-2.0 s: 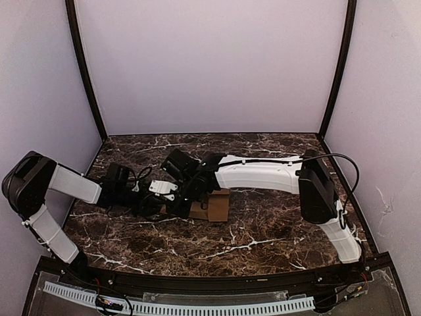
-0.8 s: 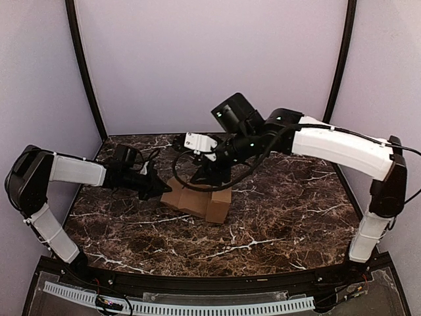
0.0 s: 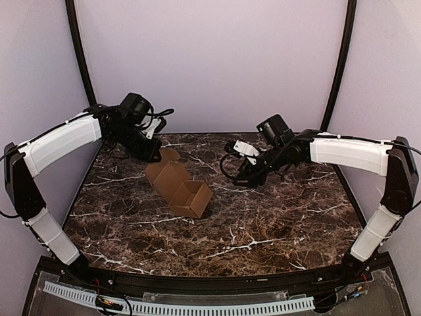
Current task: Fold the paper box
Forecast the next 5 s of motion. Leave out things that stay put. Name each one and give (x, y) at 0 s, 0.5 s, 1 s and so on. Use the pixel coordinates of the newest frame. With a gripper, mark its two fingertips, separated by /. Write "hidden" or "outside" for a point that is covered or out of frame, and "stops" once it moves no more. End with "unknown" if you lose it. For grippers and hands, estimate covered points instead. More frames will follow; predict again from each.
brown cardboard box: (179, 185) (181, 185) (180, 185) (180, 184) (180, 184) (180, 184) (180, 184) (180, 184) (187, 183) (197, 181) (198, 182)
left gripper: (160, 161)/(161, 159) (183, 167)/(187, 164) (180, 161)/(184, 157) (164, 163)/(168, 157) (149, 186)/(152, 179) (154, 194)/(157, 189) (143, 200)/(146, 193) (154, 197)/(156, 191) (166, 194)/(168, 188) (175, 192)/(178, 186) (176, 193)/(179, 188)
right gripper: (232, 182)/(235, 184) (240, 180)/(243, 184) (233, 178)/(235, 181) (225, 167)/(228, 170) (218, 158)/(221, 161) (207, 169)/(210, 172) (207, 190)/(210, 193) (202, 211)/(205, 215) (207, 203)/(211, 208) (216, 185)/(220, 191) (218, 192)/(221, 197)

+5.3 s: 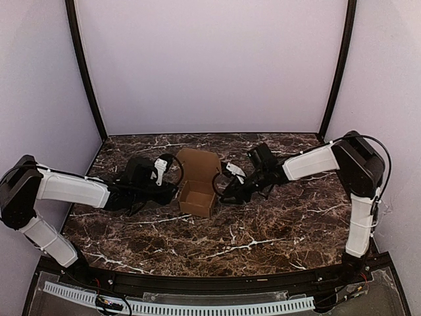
brown cardboard box: (198, 184) (206, 183) (210, 183) (210, 183) (210, 186) (211, 191) (213, 199) (214, 207) (214, 211) (214, 211) (210, 214)
left gripper: (176, 194)/(179, 188) (187, 188)/(189, 183) (193, 184)/(196, 179) (195, 182)/(198, 178) (195, 182)/(198, 178) (196, 183)/(198, 179) (198, 190)/(201, 185) (198, 199)/(201, 194) (193, 210)/(195, 205) (186, 214)/(181, 205) (181, 213)/(177, 205)
right gripper: (219, 197)/(220, 201) (233, 199)/(234, 202) (240, 190)/(242, 193) (235, 179)/(237, 181) (228, 183)/(230, 185) (229, 188)/(231, 191) (231, 194)/(233, 197) (234, 202)/(236, 204) (240, 206)/(243, 208) (224, 202)/(226, 205) (213, 207)/(215, 210)

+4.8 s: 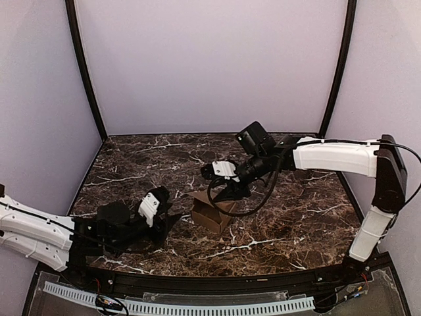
brown cardboard box: (213, 211) (206, 217) (209, 215) (216, 213) (216, 208) (216, 208) (216, 207) (216, 207) (214, 205) (214, 204) (216, 201)
left gripper: (182, 215)/(172, 203) (179, 212)/(182, 207) (191, 209)/(193, 204) (202, 222)/(202, 219) (206, 213)/(206, 210) (208, 222)/(208, 219) (210, 223)/(210, 220) (209, 223)/(209, 221) (206, 221)/(206, 218) (203, 219)/(204, 216) (204, 213)/(204, 210)
right gripper: (213, 199)/(216, 202) (212, 216)/(214, 218) (215, 214)/(218, 216) (222, 220)/(224, 222) (229, 217)/(231, 219) (233, 211)/(235, 219) (233, 209)/(235, 217) (232, 208)/(234, 217) (230, 208)/(232, 215) (230, 210)/(232, 215) (234, 209)/(236, 213)

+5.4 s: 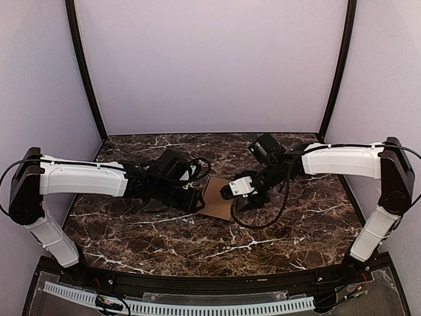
brown cardboard box: (218, 199) (219, 199) (220, 198) (221, 195) (224, 192) (225, 191) (226, 191) (227, 191) (227, 190) (229, 191) (231, 193)
left gripper: (204, 207)/(205, 204) (207, 215)/(207, 212) (207, 216)/(208, 213) (208, 213)/(208, 210) (208, 206)/(209, 202) (212, 202)/(212, 199) (213, 200)/(213, 198) (215, 202)/(215, 199) (217, 205)/(217, 202) (219, 207)/(219, 204) (223, 207)/(223, 205)
right gripper: (237, 208)/(239, 212) (234, 209)/(236, 216) (234, 208)/(235, 216) (234, 204)/(233, 212) (232, 200)/(232, 207) (233, 198)/(234, 201) (232, 170)/(234, 173) (232, 168)/(234, 170) (233, 173)/(235, 176) stops

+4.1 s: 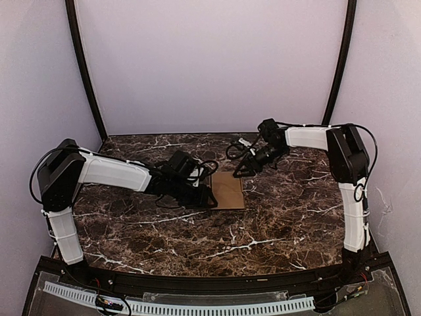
left gripper: (217, 206)/(217, 203) (220, 207)/(220, 204) (224, 207)/(224, 205) (224, 207)/(223, 205) (218, 205)/(218, 202) (215, 199)/(215, 196) (213, 189)/(215, 184) (212, 178)/(214, 173) (216, 177)/(217, 173) (220, 172)/(220, 168) (222, 160)/(223, 157)
right gripper: (233, 174)/(235, 177) (234, 175)/(236, 178) (234, 176)/(236, 178) (234, 176)/(236, 178) (234, 177)/(236, 179) (235, 176)/(238, 178) (239, 172)/(241, 175) (244, 167)/(245, 171) (238, 172)/(240, 175) (235, 174)/(237, 176) (238, 172)/(241, 174)

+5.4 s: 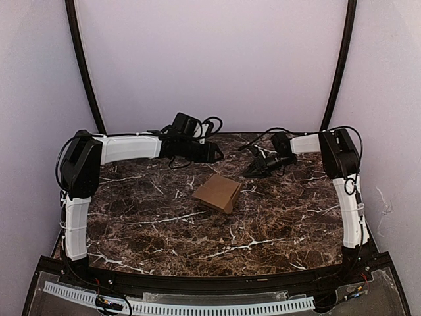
brown cardboard box: (218, 194) (218, 194) (217, 196) (218, 196) (217, 196) (218, 195) (218, 194) (219, 194) (219, 191) (221, 177) (221, 175)
left gripper: (223, 159)/(224, 155) (216, 173)/(216, 170) (215, 190)/(216, 187) (216, 179)/(217, 177) (212, 181)/(212, 178) (212, 186)/(212, 183) (214, 187)/(214, 184) (214, 186)/(214, 184) (215, 184)/(215, 182) (212, 163)/(212, 160) (207, 143)/(207, 140)
right gripper: (242, 174)/(245, 177) (246, 165)/(250, 169) (225, 185)/(227, 189) (230, 172)/(231, 177) (238, 194)/(239, 200) (236, 202)/(238, 209) (236, 196)/(237, 203) (238, 194)/(239, 201) (237, 189)/(238, 196) (237, 176)/(239, 180) (241, 170)/(243, 172)

